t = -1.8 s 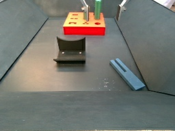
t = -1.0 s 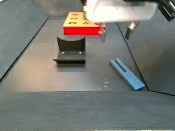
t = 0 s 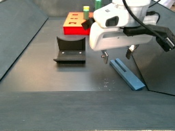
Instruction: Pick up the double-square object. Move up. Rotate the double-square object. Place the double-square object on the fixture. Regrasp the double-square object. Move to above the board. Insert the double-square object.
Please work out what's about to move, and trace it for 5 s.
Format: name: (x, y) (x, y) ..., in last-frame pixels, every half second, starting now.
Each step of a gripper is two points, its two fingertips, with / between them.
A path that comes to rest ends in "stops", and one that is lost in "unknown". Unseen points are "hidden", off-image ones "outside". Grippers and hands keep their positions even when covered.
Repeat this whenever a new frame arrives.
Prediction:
blue two-pronged double-square block: (127, 74) (127, 74) (127, 74) (126, 74) (126, 73) (127, 68) (124, 60) (118, 53) (113, 53) (107, 53) (103, 51)
gripper: (106, 62)/(126, 58) (109, 67)/(127, 63) (115, 67)/(123, 65) (115, 67)/(123, 65) (113, 67)/(121, 65) (114, 61)/(123, 59) (108, 50)/(117, 49) (107, 45)/(117, 44) (107, 44)/(117, 45) (107, 43)/(117, 46) (108, 42)/(116, 47)

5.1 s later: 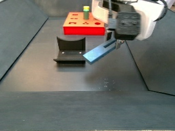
blue two-pronged double-square block: (103, 50) (101, 48) (100, 45) (101, 42) (103, 41) (106, 40) (110, 40) (111, 41) (110, 48) (109, 53) (108, 55)
gripper: (108, 42)/(116, 47) (110, 42)/(114, 48) (111, 42)/(113, 48) (113, 42)/(111, 47) (114, 43)/(109, 47) (116, 43)/(108, 46) (117, 44)/(107, 45) (117, 46)/(107, 46) (116, 53)/(106, 54) (114, 59)/(105, 60) (118, 61)/(99, 62)

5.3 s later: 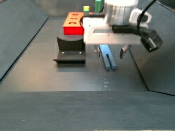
gripper: (119, 57)/(99, 58) (122, 48)/(100, 48) (123, 42)/(102, 45) (120, 42)/(104, 49) (117, 40)/(107, 50) (113, 39)/(111, 52) (109, 39)/(115, 52) (106, 40)/(119, 51) (103, 41)/(122, 50) (102, 42)/(123, 48) (101, 44)/(123, 46)

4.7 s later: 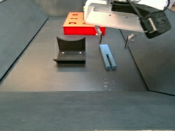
blue two-pronged double-square block: (108, 56) (108, 56) (108, 56) (108, 56) (109, 56) (109, 54) (110, 47) (111, 39) (114, 28) (115, 15) (104, 8)
gripper: (101, 43)/(124, 47) (101, 45)/(123, 45) (101, 51)/(123, 51) (100, 58)/(120, 58) (100, 62)/(119, 62) (105, 60)/(113, 60) (106, 53)/(115, 53) (106, 45)/(116, 46) (108, 34)/(119, 35) (110, 22)/(122, 22) (97, 13)/(109, 14)

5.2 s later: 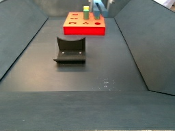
blue two-pronged double-square block: (98, 5) (87, 1) (80, 7) (75, 9) (71, 9) (71, 21) (71, 36) (71, 42) stops
gripper: (92, 11)/(104, 12) (81, 8)/(93, 8) (74, 14)/(85, 15) (68, 17)/(79, 17) (64, 17)/(75, 17) (66, 33)/(76, 33) (67, 46)/(76, 46) (63, 53)/(79, 52) (58, 43)/(79, 43) (56, 31)/(78, 30) (54, 10)/(77, 9)

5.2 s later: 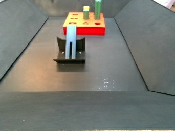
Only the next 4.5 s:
blue two-pronged double-square block: (71, 42) (71, 42) (71, 42) (71, 42) (71, 42) (71, 42) (71, 42) (71, 42) (70, 39) (68, 32)
gripper: outside outside outside outside outside outside (59, 7)/(81, 5) (61, 24)/(81, 23) (62, 36)/(81, 35) (64, 28)/(73, 28)

